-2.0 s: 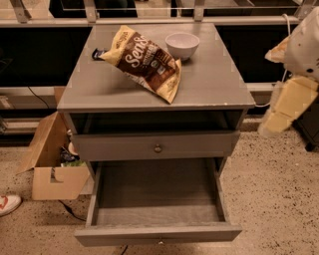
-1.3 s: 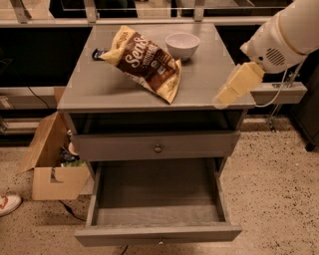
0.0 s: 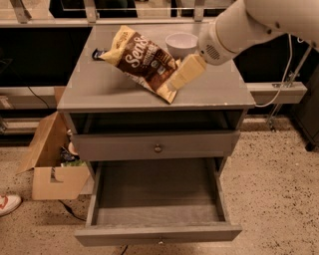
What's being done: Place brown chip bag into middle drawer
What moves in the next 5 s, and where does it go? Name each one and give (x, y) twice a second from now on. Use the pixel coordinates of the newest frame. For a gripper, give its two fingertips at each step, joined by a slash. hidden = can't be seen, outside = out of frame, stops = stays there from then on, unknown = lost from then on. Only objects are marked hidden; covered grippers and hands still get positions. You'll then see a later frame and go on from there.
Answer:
brown chip bag: (144, 63) (144, 63) (144, 63) (144, 63) (141, 63) (140, 62) (147, 55) (151, 52) (156, 59) (173, 95) (182, 124)
robot gripper: (170, 87)/(194, 43) (159, 84)/(183, 42) (149, 81)/(172, 41) (140, 77)/(160, 42) (138, 69)/(149, 50) (142, 60)/(145, 55) (152, 53)/(156, 48) (159, 49)/(163, 44) (162, 56)/(166, 50) (178, 91)/(182, 85) (186, 119)/(190, 113)

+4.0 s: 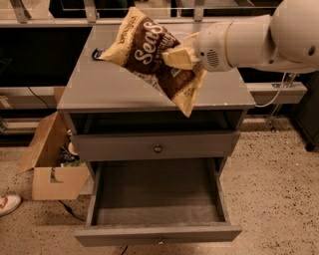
brown chip bag: (156, 59) (173, 95) (182, 124) (188, 146) (191, 161) (190, 180) (188, 190) (189, 192) (188, 193) (188, 194) (187, 195)
robot gripper: (162, 56)/(166, 50) (178, 91)/(182, 85) (186, 119)/(190, 113) (190, 141)/(194, 135) (194, 157)/(198, 152) (194, 178)/(197, 173) (193, 187)/(196, 182) (192, 188)/(195, 183) (190, 189)/(193, 184) (190, 189)/(193, 184) (187, 193)/(196, 181)

